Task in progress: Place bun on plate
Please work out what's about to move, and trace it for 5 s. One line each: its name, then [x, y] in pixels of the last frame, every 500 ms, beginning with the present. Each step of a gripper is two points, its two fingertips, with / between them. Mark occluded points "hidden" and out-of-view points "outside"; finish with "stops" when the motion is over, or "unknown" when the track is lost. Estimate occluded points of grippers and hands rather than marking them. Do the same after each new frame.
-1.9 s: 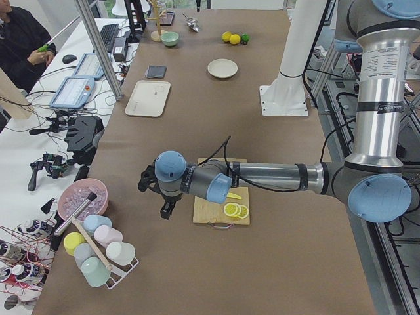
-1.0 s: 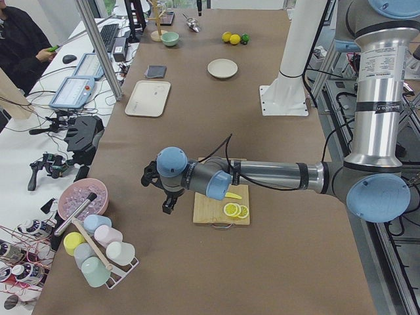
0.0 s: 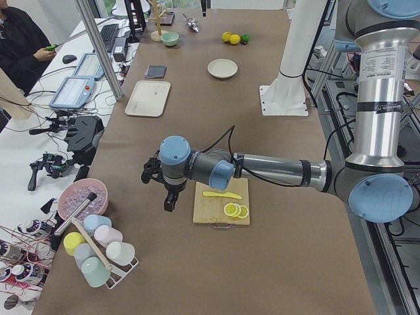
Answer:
round cream plate: [222, 68] [222, 68] [222, 68] [222, 68] [222, 68] [222, 68] [222, 68] [222, 69] [222, 69] [221, 72] [217, 82]
robot's left gripper: [172, 207]/[180, 187] [174, 208]/[181, 187] [175, 206]/[181, 185] [176, 204]/[182, 183] [177, 204]/[183, 183] [177, 202]/[183, 181] [177, 200]/[182, 179] [176, 199]/[182, 178] [176, 199]/[181, 178] stops
robot's right gripper: [205, 18]/[204, 13] [205, 18]/[204, 13] [205, 22]/[204, 17] [204, 41]/[204, 36] [209, 55]/[209, 51] [214, 60]/[214, 58] [217, 62]/[217, 60] [218, 63]/[218, 61] [219, 63]/[218, 63] [218, 63]/[218, 63] [215, 73]/[215, 72]

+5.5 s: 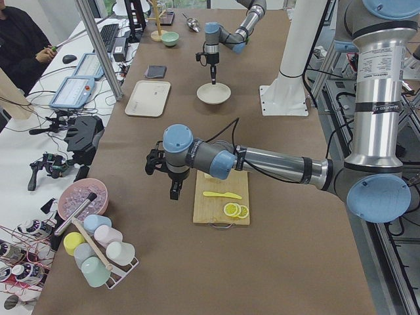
pale bun: [211, 173] [211, 173] [211, 173] [211, 173] [211, 173] [209, 166] [205, 153] [206, 137] [212, 117] [219, 98] [219, 96]
robot's left gripper: [176, 196]/[182, 175] [184, 185]/[186, 166] [196, 179]/[194, 161] [205, 177]/[203, 160] [214, 184]/[213, 170] [214, 182]/[213, 172] [211, 164]/[210, 162] [202, 131]/[202, 129] [207, 103]/[207, 102] [219, 97]/[218, 96] [221, 99]/[221, 96]
robot's right gripper: [213, 86]/[213, 85] [213, 87]/[213, 87] [211, 85]/[212, 82] [204, 71]/[206, 67] [203, 62]/[204, 59] [204, 61]/[205, 57] [205, 59]/[206, 56] [203, 53]/[205, 50] [203, 40]/[204, 37] [205, 34]/[205, 30] [206, 30]/[206, 27]

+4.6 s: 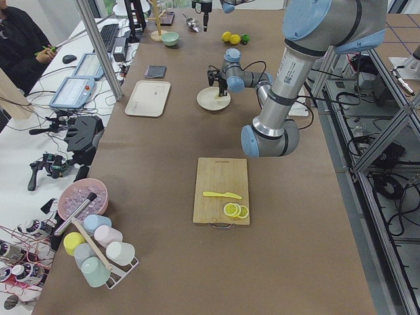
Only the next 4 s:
robot's left gripper: [219, 97]/[219, 96] [221, 100]/[221, 96] [221, 100]/[220, 95] [217, 99]/[215, 87] [199, 113]/[201, 100] [175, 163]/[184, 147] [185, 199]/[194, 179] [192, 211]/[200, 191] [192, 211]/[200, 191]
robot's right gripper: [205, 33]/[205, 30] [206, 30]/[206, 27] [206, 30]/[206, 26] [205, 27]/[205, 24] [205, 16]/[204, 11] [207, 11]/[205, 6] stops

